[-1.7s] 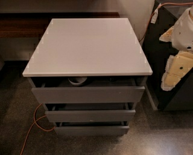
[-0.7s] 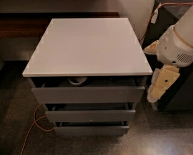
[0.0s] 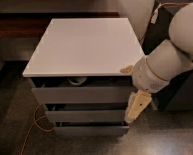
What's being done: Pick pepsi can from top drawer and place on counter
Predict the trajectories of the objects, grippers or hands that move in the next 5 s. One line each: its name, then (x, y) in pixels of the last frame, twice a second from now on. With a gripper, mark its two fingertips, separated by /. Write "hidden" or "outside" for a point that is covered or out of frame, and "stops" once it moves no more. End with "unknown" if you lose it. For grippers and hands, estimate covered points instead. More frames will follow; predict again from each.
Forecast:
robot gripper: (120, 71)/(128, 121) (114, 79)/(119, 128) (109, 83)/(113, 130) (106, 85)/(110, 131) (103, 86)/(108, 130) (100, 86)/(106, 128) (98, 84)/(105, 122) (96, 82)/(104, 117) (96, 80)/(103, 113) (95, 84)/(99, 105) (95, 87)/(97, 102)

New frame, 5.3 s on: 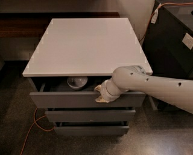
gray drawer: (88, 88) (88, 89) (88, 90) (88, 90) (88, 90) (88, 90) (88, 90) (88, 92) (88, 94) (88, 96) (88, 97)
white bowl: (77, 81) (77, 82) (77, 84) (77, 84) (77, 84) (77, 84) (77, 84) (77, 86) (76, 89) (76, 91) (76, 92)
robot gripper: (94, 90)/(96, 101) (94, 91)/(95, 102) (94, 92)/(95, 103) (94, 92)/(95, 103) (94, 92)/(95, 103) (94, 92)/(95, 103) (94, 92)/(95, 103) (93, 97)/(94, 107) (91, 101)/(93, 111) (90, 103)/(91, 112) (88, 105)/(89, 113)

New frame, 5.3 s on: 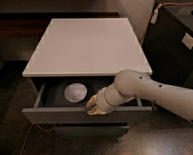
gray drawer: (88, 97) (88, 97) (88, 97) (88, 97) (88, 97) (88, 97) (88, 97) (88, 98) (88, 100) (88, 103) (87, 106)
white bowl: (76, 93) (76, 93) (76, 93) (76, 93) (76, 93) (76, 93) (76, 93) (76, 94) (75, 96) (75, 99) (74, 103)
robot gripper: (87, 106)/(88, 113) (83, 97)/(87, 119) (84, 89)/(88, 119) (86, 87)/(89, 115) (89, 92)/(91, 105) (92, 97)/(92, 98) (91, 99)/(92, 101) (89, 102)/(89, 104) (87, 106)/(87, 108) (85, 111)/(86, 114) (83, 117)/(84, 119)

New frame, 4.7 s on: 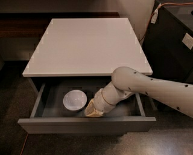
gray drawer: (87, 104) (87, 107) (87, 109) (87, 111) (87, 113) stops
white bowl: (75, 101) (74, 105) (74, 108) (74, 110) (74, 112) stops
blue pepsi can: hidden (117, 101) (117, 102) (117, 104) (118, 106) stops
robot gripper: (85, 113)/(86, 115) (82, 119)/(83, 121) (80, 123)/(81, 125) (78, 126)/(79, 129) (75, 130)/(77, 132) (77, 126)/(78, 129) (78, 123)/(79, 125) (82, 112)/(84, 123) (89, 93)/(91, 130) (100, 85)/(100, 126) (110, 81)/(109, 123)

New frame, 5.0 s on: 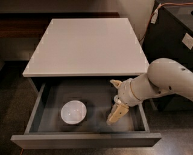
blue pepsi can: (118, 106) (118, 106) (118, 106) (118, 106) (118, 106) (116, 105) (115, 104) (109, 99) (104, 95) (100, 93) (99, 88)
robot gripper: (110, 81)/(109, 123) (120, 81)/(116, 121) (124, 81)/(119, 119) (121, 85)/(117, 118) (117, 91)/(113, 116) (114, 92)/(111, 111) (111, 94)/(109, 107) (105, 89)/(104, 104) (99, 84)/(99, 101) (95, 81)/(96, 99) (93, 76)/(95, 94)

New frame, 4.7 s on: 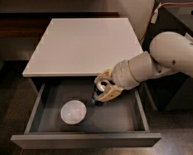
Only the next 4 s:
blue pepsi can: (100, 93) (98, 85) (97, 76) (97, 66) (96, 60) (96, 55) (95, 51) (94, 49) (94, 50)
robot gripper: (95, 81)/(96, 99) (92, 73)/(94, 91) (90, 64)/(93, 82) (90, 54)/(92, 72) (90, 47)/(92, 65) (91, 43)/(93, 59) (90, 39)/(92, 54) (89, 37)/(90, 51) (89, 38)/(90, 51)

